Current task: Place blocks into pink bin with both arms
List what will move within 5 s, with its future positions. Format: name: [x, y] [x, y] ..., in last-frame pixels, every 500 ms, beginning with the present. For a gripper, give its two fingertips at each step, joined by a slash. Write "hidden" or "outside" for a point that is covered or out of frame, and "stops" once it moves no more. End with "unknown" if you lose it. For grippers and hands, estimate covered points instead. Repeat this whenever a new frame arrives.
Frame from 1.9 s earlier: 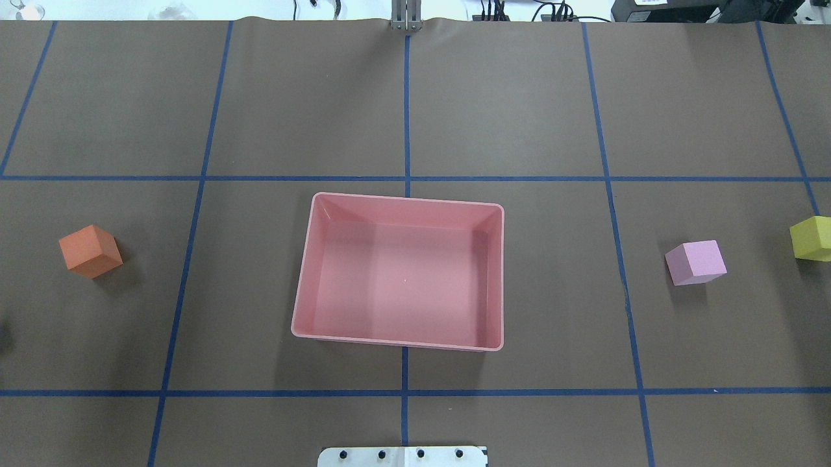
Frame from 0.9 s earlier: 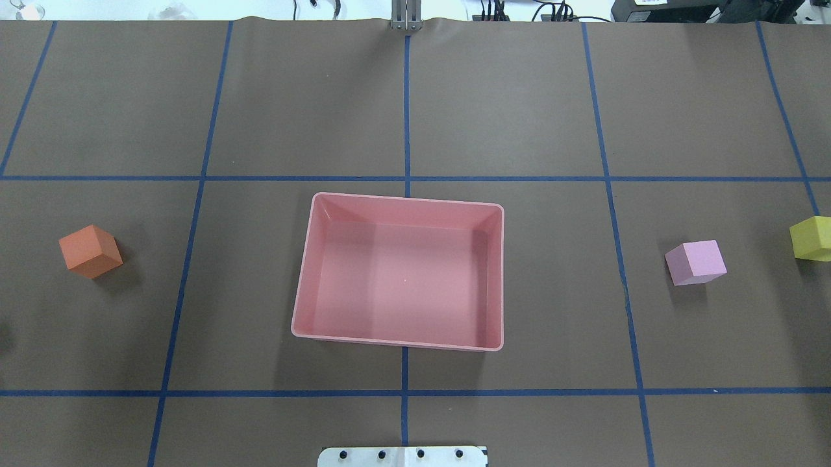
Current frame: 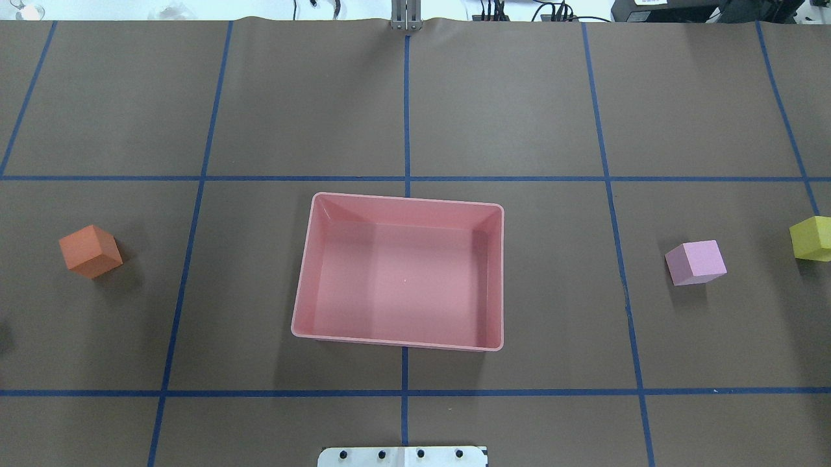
orange block: [91, 252] [91, 252] [91, 252] [91, 252] [91, 252] [93, 251] [91, 252] [90, 253] [92, 252] [113, 242] [219, 229]
robot's left gripper: outside [3, 209]/[51, 199] [42, 245]/[91, 231] [48, 262]/[98, 248] [53, 262]/[103, 248] [60, 259]/[109, 246] [62, 259]/[111, 246] [59, 261]/[108, 248] [69, 259]/[112, 249] [96, 249]/[126, 242] [212, 227]/[244, 216]

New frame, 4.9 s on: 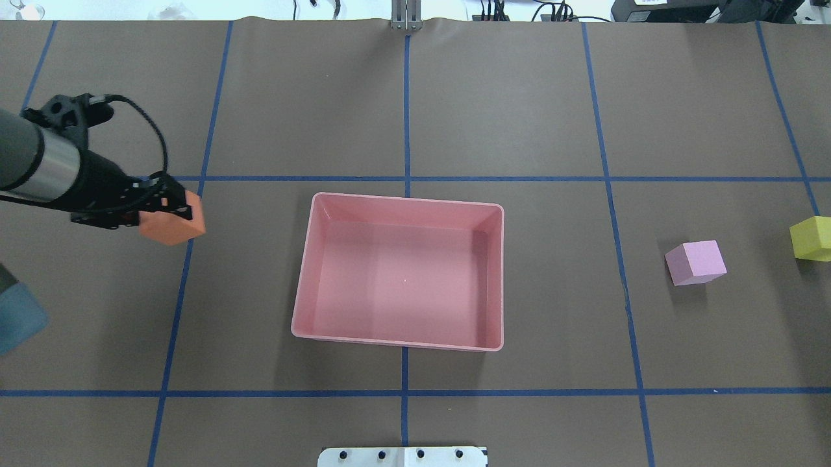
orange block: [171, 218] [338, 255] [381, 275] [412, 293] stops
pink block: [695, 262] [695, 262] [695, 262] [695, 262] [695, 262] [695, 262] [697, 243] [652, 212] [553, 205] [479, 232] [440, 249]
robot's left gripper: [157, 226]/[189, 217] [328, 258]/[361, 244] [351, 282]/[404, 264] [351, 283]/[404, 264] [350, 284]/[403, 266] [348, 286]/[401, 267] [294, 266]/[351, 256] [126, 230]/[185, 244] outside/[33, 220] outside outside
robot's right gripper: outside outside [820, 222]/outside [720, 244]/[767, 249] [682, 260]/[728, 260] [675, 269]/[721, 267] [685, 256]/[715, 257] [641, 203]/[674, 212] [533, 195]/[569, 211] [457, 209]/[491, 227] [453, 194]/[505, 220]

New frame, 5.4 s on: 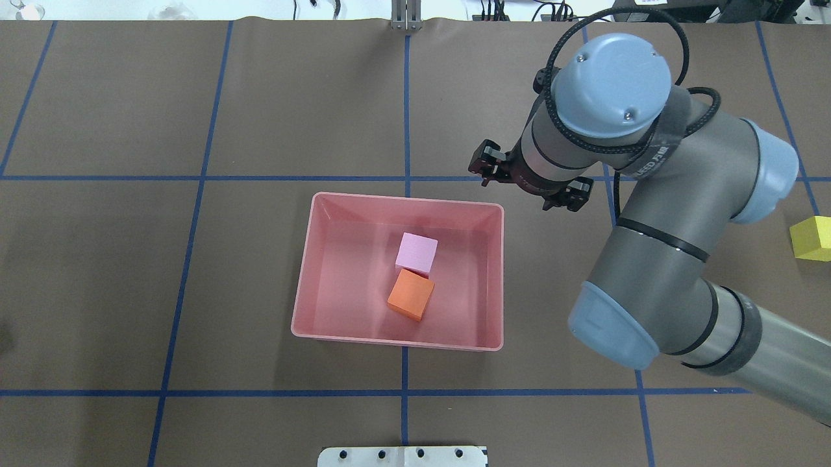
robot's right gripper: [487, 182]/[542, 204] [537, 175]/[596, 189] [571, 177]/[631, 187] [580, 181]/[640, 189] [583, 182]/[643, 191] [587, 185]/[647, 193] [605, 193]/[663, 199] [613, 194]/[671, 200] [614, 194]/[672, 200] [616, 192]/[674, 198] [634, 177]/[693, 183]

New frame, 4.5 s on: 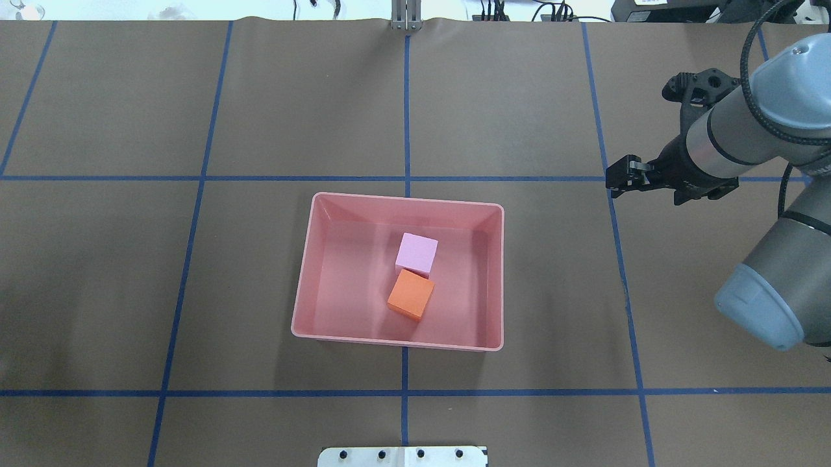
purple block: hidden hidden hidden [153, 243] [286, 223] [338, 252] [369, 250] stops
robot's left gripper: outside outside [38, 298]/[47, 318] [157, 223]/[173, 230] [285, 214]/[307, 214] [347, 245]/[387, 243] stops
robot's right gripper: [615, 193]/[673, 199] [631, 179]/[689, 184] [693, 176]/[753, 176] [781, 184]/outside outside outside outside [824, 212]/outside [809, 224]/outside [805, 235]/outside [805, 235]/outside

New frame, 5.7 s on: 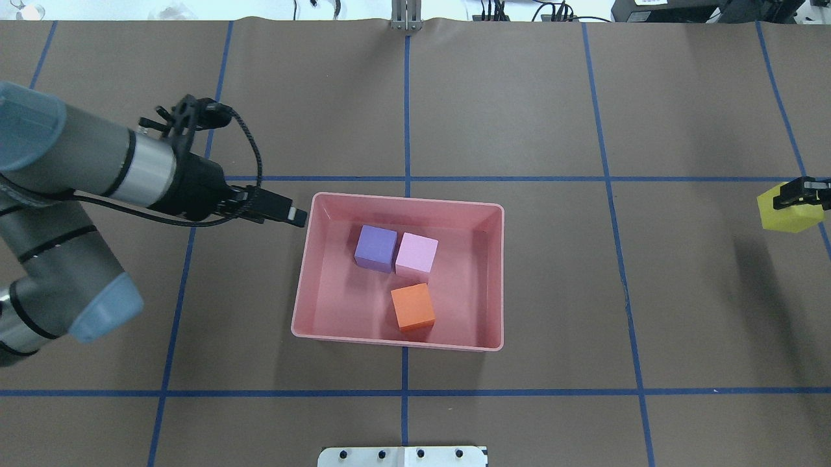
yellow block: [791, 208] [711, 205] [632, 202] [552, 209] [470, 239] [388, 270] [359, 290] [364, 303] [369, 314] stops
robot's left gripper: [264, 216]/[302, 220] [99, 181]/[128, 199] outside outside outside stops
robot's right gripper: [778, 203]/[810, 207] [720, 171]/[752, 180] [629, 172]/[659, 187] [533, 195]/[564, 212] [450, 233]/[482, 252] [376, 244]/[412, 268] [386, 240]/[438, 271] [484, 182]/[542, 204] [627, 134]/[691, 139] [806, 135]/outside outside

